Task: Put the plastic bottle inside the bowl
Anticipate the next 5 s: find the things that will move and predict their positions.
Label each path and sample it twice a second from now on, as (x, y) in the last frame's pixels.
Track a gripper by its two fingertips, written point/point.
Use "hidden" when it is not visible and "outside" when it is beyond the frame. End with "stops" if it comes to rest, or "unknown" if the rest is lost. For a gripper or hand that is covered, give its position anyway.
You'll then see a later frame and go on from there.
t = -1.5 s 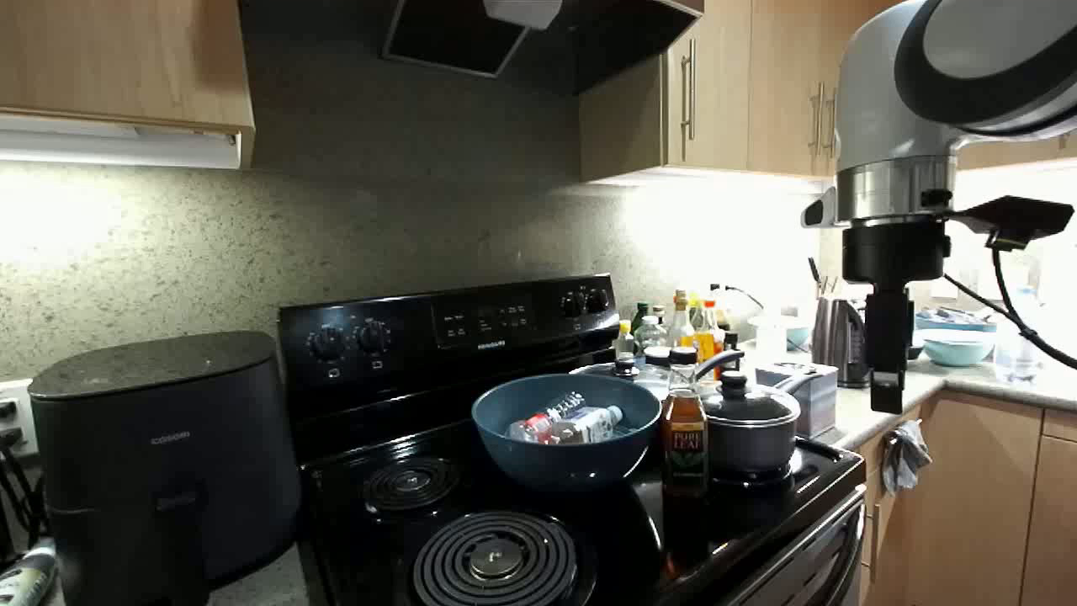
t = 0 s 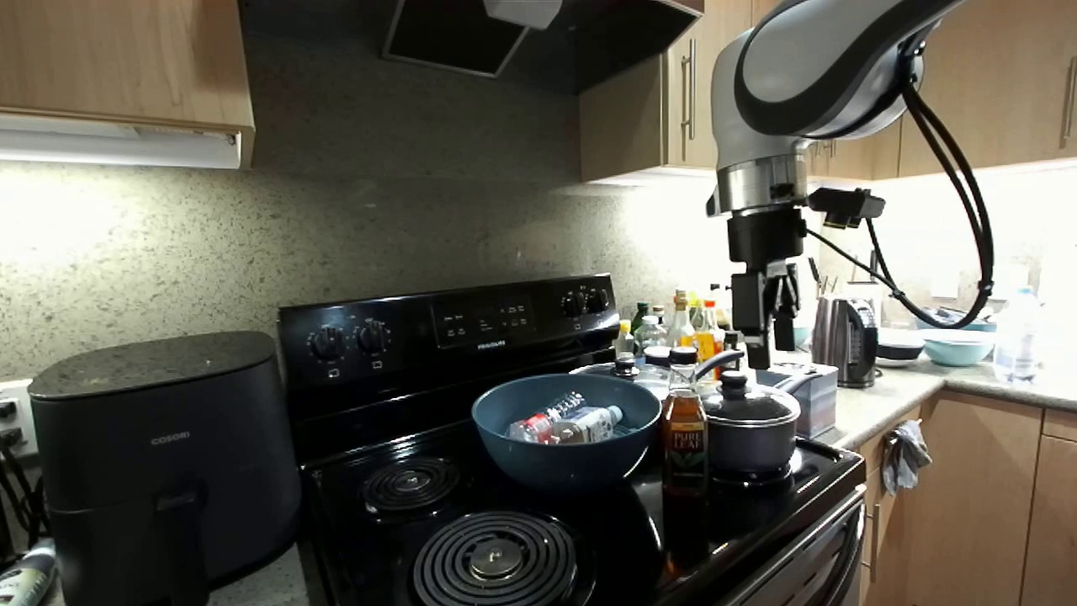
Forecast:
Pure Leaf iced tea bottle: (685, 428) (685, 428) (685, 428) (685, 428) (685, 428) (685, 428) (684, 428) (681, 414) (676, 346) (647, 302) (581, 326)
gripper: (786, 351)/(761, 368) (773, 343)/(746, 359) (704, 322)/(670, 331) (695, 325)/(659, 334) (699, 344)/(660, 355) (700, 357)/(659, 368) (695, 373)/(672, 380) (690, 369)/(671, 375) (688, 288)/(670, 293) (665, 236)/(646, 240) (596, 267)/(578, 272)

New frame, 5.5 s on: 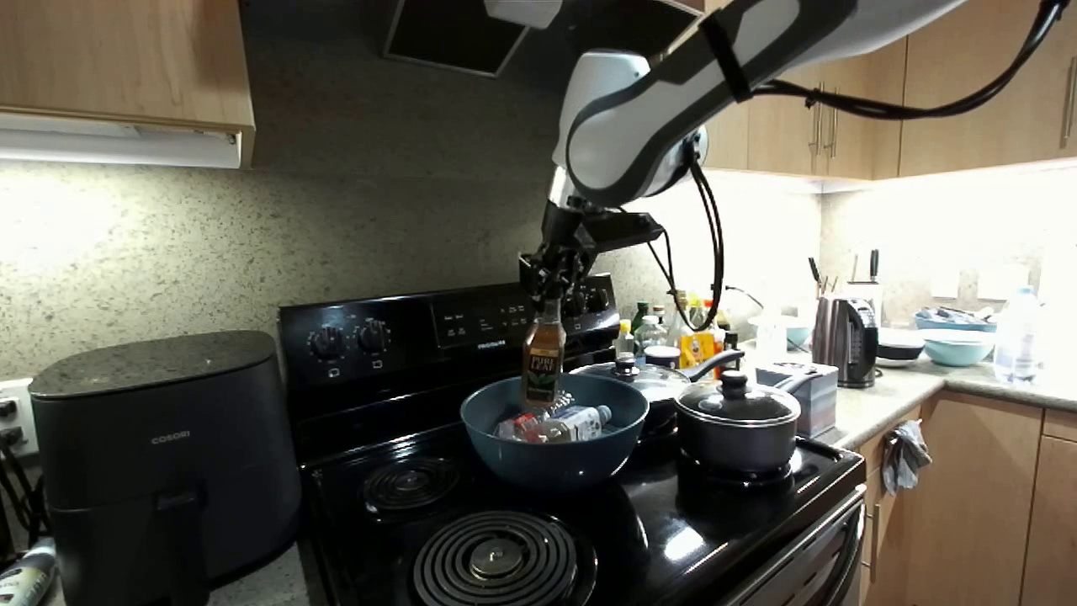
Pure Leaf iced tea bottle: (544, 353) (547, 357) (570, 367) (612, 368) (584, 353) (564, 360) (544, 367) (542, 378) (540, 389) (574, 396) (570, 401)
large blue bowl: (555, 431) (552, 431) (557, 433) (562, 431) (562, 431) (561, 431) (560, 431) (561, 431) (562, 431) (581, 439) (581, 439)
clear water bottle with white label: (565, 428) (568, 428) (584, 428) (584, 427) (582, 426) (580, 426) (577, 426) (583, 426) (589, 426) (618, 431) (619, 431)
clear bottle with red label: (533, 419) (537, 423) (544, 424) (548, 419) (544, 421) (541, 420) (538, 419) (544, 422) (549, 424) (566, 434) (567, 434)
gripper: (557, 304)/(538, 310) (554, 307)/(535, 315) (603, 325)/(586, 335) (629, 317)/(613, 331) (601, 307)/(584, 320) (575, 317)/(558, 331) (555, 315)/(541, 331) (541, 318)/(529, 334) (552, 339)/(542, 356) (604, 335)/(594, 352) (634, 307)/(615, 335)

